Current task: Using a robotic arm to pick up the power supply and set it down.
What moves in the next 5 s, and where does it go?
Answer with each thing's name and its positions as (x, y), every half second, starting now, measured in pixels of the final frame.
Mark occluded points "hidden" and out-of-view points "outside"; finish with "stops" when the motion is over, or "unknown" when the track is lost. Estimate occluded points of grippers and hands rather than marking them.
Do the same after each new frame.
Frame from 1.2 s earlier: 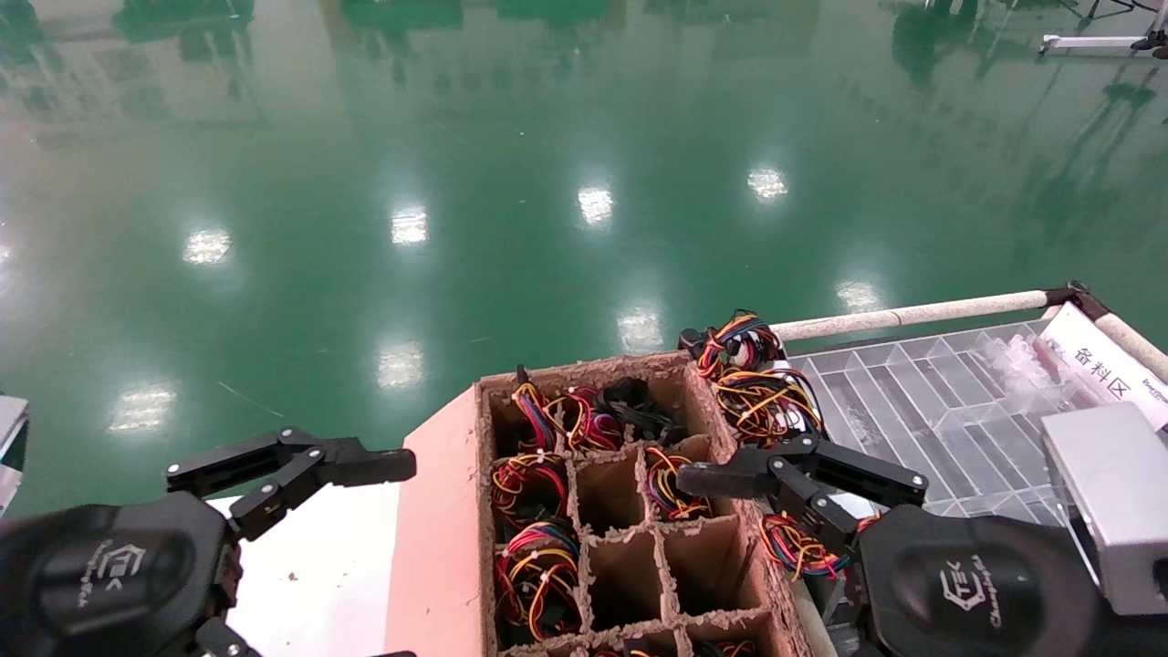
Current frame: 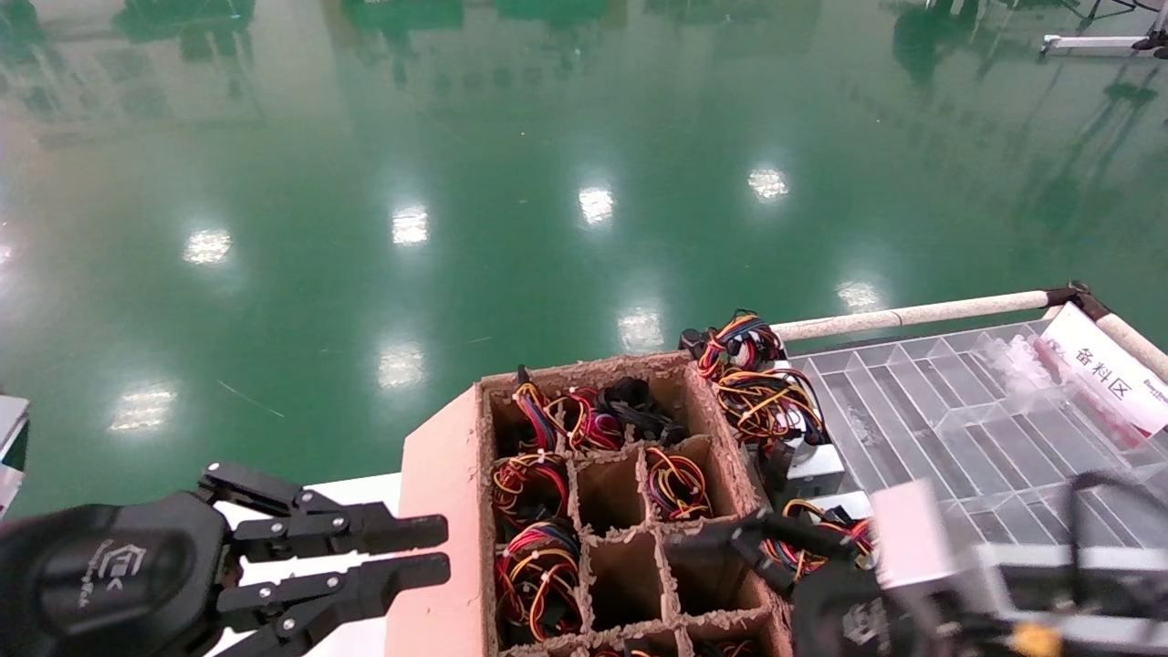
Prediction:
power supply with coloured cables: (633, 652) (633, 652) (633, 652) (631, 652) (631, 647) (635, 617) (673, 575) (847, 487) (997, 441) (1055, 564) (998, 602)
robot's left gripper: (392, 551) (394, 551) (394, 551) (392, 551) (383, 553) (364, 556) stops
robot's right gripper: (700, 645) outside outside outside outside (670, 619) (697, 490) (875, 316) (1163, 315) outside (1075, 552)

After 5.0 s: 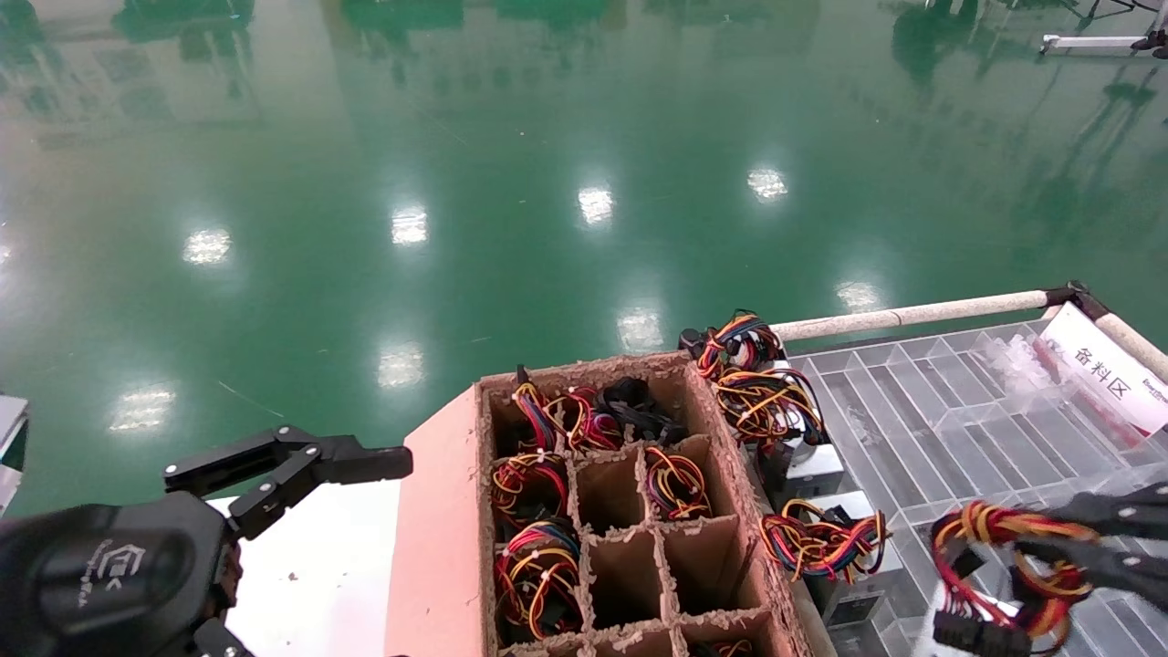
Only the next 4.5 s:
power supply with coloured cables: (998, 602) (924, 614) (925, 622) (944, 628) (953, 628) (927, 641) (907, 652) (907, 652) (907, 652) hidden
robot's right gripper: (1075, 552) (968, 579) (970, 611) (1001, 618) (1008, 607) (994, 586) (943, 579) (868, 583) (800, 593) (755, 602)

